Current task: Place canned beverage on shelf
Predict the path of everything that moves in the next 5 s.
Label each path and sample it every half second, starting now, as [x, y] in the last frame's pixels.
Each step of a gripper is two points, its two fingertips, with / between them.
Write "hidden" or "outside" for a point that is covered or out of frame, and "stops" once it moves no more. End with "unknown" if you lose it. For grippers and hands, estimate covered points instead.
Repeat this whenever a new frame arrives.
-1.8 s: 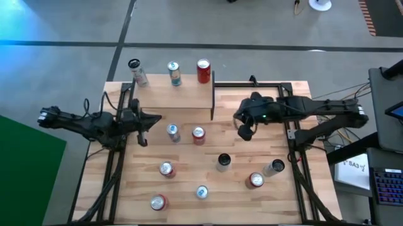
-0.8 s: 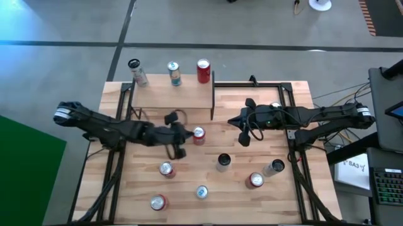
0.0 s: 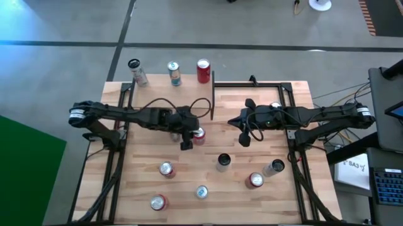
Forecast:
red soda can: [199, 136] [199, 136] [199, 136] [199, 136] [199, 136] [199, 135] [187, 122] [168, 104] [166, 99] [165, 96] [164, 93]
robot's left gripper: [197, 129]/[197, 134] [199, 126]/[200, 140] [201, 124]/[202, 138] [198, 122]/[200, 136] [200, 125]/[201, 137] [199, 125]/[200, 137] [190, 115]/[190, 129] [168, 93]/[168, 107] [166, 90]/[166, 103] [164, 85]/[164, 98] [163, 83]/[165, 97]

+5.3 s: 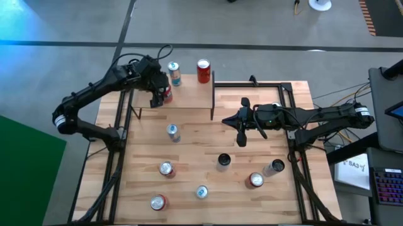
robot's left gripper: [165, 82]/[166, 96] [164, 80]/[166, 94] [164, 80]/[166, 94] [163, 80]/[166, 95] [159, 70]/[163, 87] [158, 77]/[165, 92] [155, 101]/[159, 108] [156, 112]/[156, 112] [159, 109]/[159, 109] [158, 105]/[158, 105] [161, 103]/[161, 103]
robot's right gripper: [221, 122]/[221, 122] [222, 122]/[222, 122] [222, 122]/[222, 122] [222, 122]/[222, 122] [222, 122]/[222, 122] [219, 118]/[219, 118] [208, 104]/[208, 104] [186, 92]/[186, 92] [177, 88]/[177, 87] [172, 87]/[172, 86] [172, 85]/[172, 85]

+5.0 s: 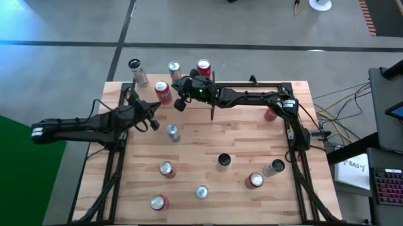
robot's left gripper: [161, 103]/[161, 103] [163, 102]/[163, 102] [162, 102]/[162, 102] [162, 101]/[162, 101] [161, 101]/[161, 101] [160, 101]/[160, 101] [158, 98]/[158, 98] [156, 100]/[156, 100] [161, 101]/[161, 101] [164, 94]/[164, 94] [158, 84]/[158, 84]
robot's right gripper: [172, 85]/[172, 85] [171, 82]/[171, 82] [172, 83]/[172, 83] [172, 85]/[172, 85] [171, 86]/[171, 86] [169, 89]/[169, 89] [168, 93]/[168, 93] [172, 93]/[172, 93] [185, 92]/[185, 91] [195, 95]/[195, 95] [197, 95]/[197, 95]

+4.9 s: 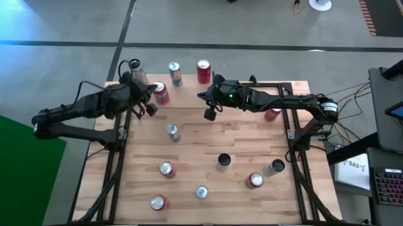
robot's left gripper: [157, 85]/[157, 85] [162, 81]/[162, 81] [162, 89]/[165, 96] [156, 79]/[164, 93] [157, 78]/[163, 92] [159, 78]/[165, 92] [159, 81]/[164, 94] [159, 81]/[162, 93] [159, 81]/[163, 93] [158, 79]/[163, 93] [154, 68]/[161, 82]

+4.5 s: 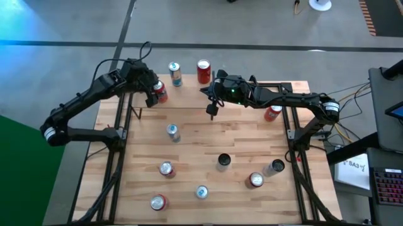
red soda can: [159, 91] [159, 91] [159, 91] [159, 91] [159, 91] [159, 91] [158, 89] [158, 88] [157, 86] [157, 84] [156, 83]
robot's left gripper: [158, 79]/[163, 93] [154, 68]/[161, 82] [154, 80]/[160, 90] [158, 99]/[159, 101] [160, 104]/[160, 104] [161, 100]/[161, 100] [156, 94]/[156, 94] [160, 100]/[160, 100] [158, 95]/[158, 95] [157, 92]/[157, 92] [156, 90]/[156, 90]
robot's right gripper: [200, 90]/[200, 90] [200, 90]/[200, 90] [193, 90]/[193, 90] stops

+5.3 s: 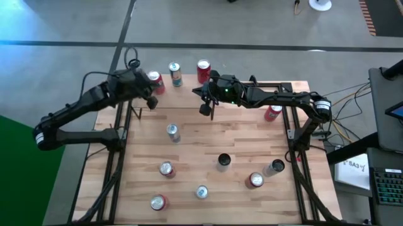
robot's left gripper: [159, 83]/[159, 83] [156, 74]/[156, 74] [159, 77]/[159, 77] [158, 77]/[158, 77] [157, 77]/[157, 77] [154, 79]/[154, 79] [155, 90]/[155, 90] [155, 96]/[155, 96] [156, 90]/[156, 90] stops

